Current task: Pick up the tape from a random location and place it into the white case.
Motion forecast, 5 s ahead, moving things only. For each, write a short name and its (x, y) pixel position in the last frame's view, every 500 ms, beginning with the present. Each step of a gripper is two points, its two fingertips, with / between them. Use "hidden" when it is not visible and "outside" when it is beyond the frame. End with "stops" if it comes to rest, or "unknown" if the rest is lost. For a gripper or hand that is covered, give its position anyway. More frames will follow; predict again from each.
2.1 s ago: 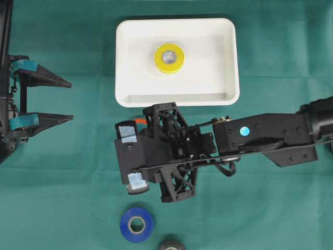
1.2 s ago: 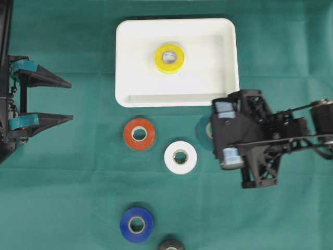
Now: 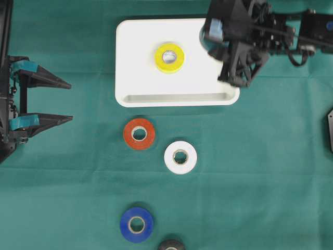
teal tape roll: (219, 37) (219, 27) (219, 26) (219, 26) (219, 26) (215, 35) (209, 47) (204, 57) (204, 63) stops
robot's right gripper: (207, 53)/(212, 39) (207, 42)/(213, 29) (207, 42)/(212, 29) (207, 42)/(213, 29) (207, 42)/(212, 29) (207, 41)/(212, 28) (197, 58)/(202, 46) (193, 72)/(198, 61) (195, 77)/(199, 66) (189, 82)/(200, 54) (191, 54)/(204, 21)

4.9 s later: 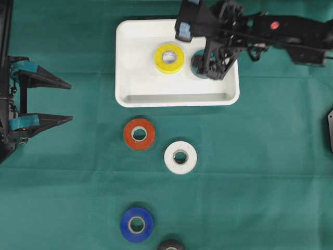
robot's left gripper: (70, 85)/(71, 121) (70, 85)/(71, 121) (70, 85)/(71, 121) (70, 85)/(71, 121) (70, 85)/(71, 121) (70, 85)/(71, 121) (70, 85)/(71, 121) (71, 99)/(68, 135) (70, 126)/(59, 164) (97, 131)/(87, 170) (151, 141)/(142, 182)
robot's right gripper: (190, 59)/(203, 27) (189, 52)/(202, 19) (175, 106)/(182, 70) (183, 113)/(188, 76) (226, 110)/(231, 70) (265, 115)/(267, 76) (271, 125)/(272, 88) stops

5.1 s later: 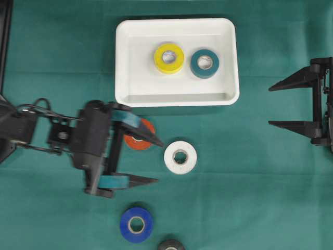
robot's left gripper: (163, 143)/(155, 184) (192, 144)/(186, 184) (190, 147)/(185, 185) (183, 147)/(179, 185) (183, 147)/(179, 185) (185, 149)/(182, 185) (186, 152)/(183, 186) (184, 155)/(180, 187) (181, 157)/(178, 187) (179, 167)/(178, 176) (178, 167)/(177, 175)

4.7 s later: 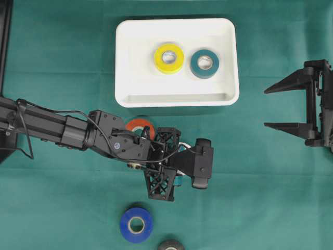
white tape roll: (180, 158) (179, 155) hidden hidden hidden hidden (165, 131) (127, 126) (107, 109) (109, 64) (110, 43)
robot's left gripper: (179, 167)/(178, 176) (180, 165)/(179, 174) (179, 157)/(178, 167) (180, 144)/(178, 156) (179, 140)/(178, 152) (178, 140)/(177, 152) (165, 140)/(164, 152) (124, 135)/(123, 146) (114, 124)/(113, 135) (119, 68)/(122, 78) (122, 30)/(126, 40)

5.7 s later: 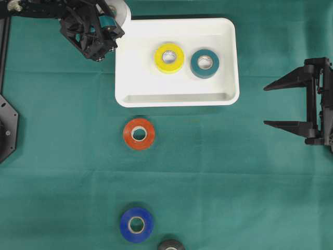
white tape roll: (112, 13) (112, 13) (112, 13) (114, 15) (124, 26) (135, 46) (138, 50) (139, 56) (140, 63) stops
robot's left gripper: (119, 22)/(123, 31) (119, 22)/(123, 31) (119, 22)/(123, 31) (119, 22)/(123, 31) (132, 36)/(136, 44) (143, 54)/(147, 61) (143, 56)/(147, 63) (144, 57)/(150, 68) (142, 50)/(153, 75) (138, 45)/(149, 71) (137, 40)/(147, 68)

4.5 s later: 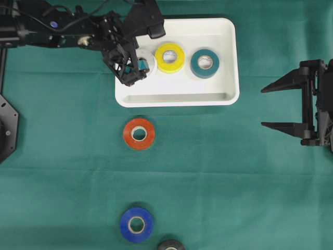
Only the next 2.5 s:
robot's left gripper: (138, 45)/(148, 71) (138, 41)/(148, 69) (151, 88)/(153, 120) (139, 80)/(141, 115) (109, 69)/(110, 107) (87, 63)/(88, 103)
robot's right gripper: (263, 126)/(264, 90) (263, 126)/(264, 90) (264, 126)/(264, 90) (263, 125)/(264, 88) (269, 120)/(269, 81) (276, 117)/(276, 76)

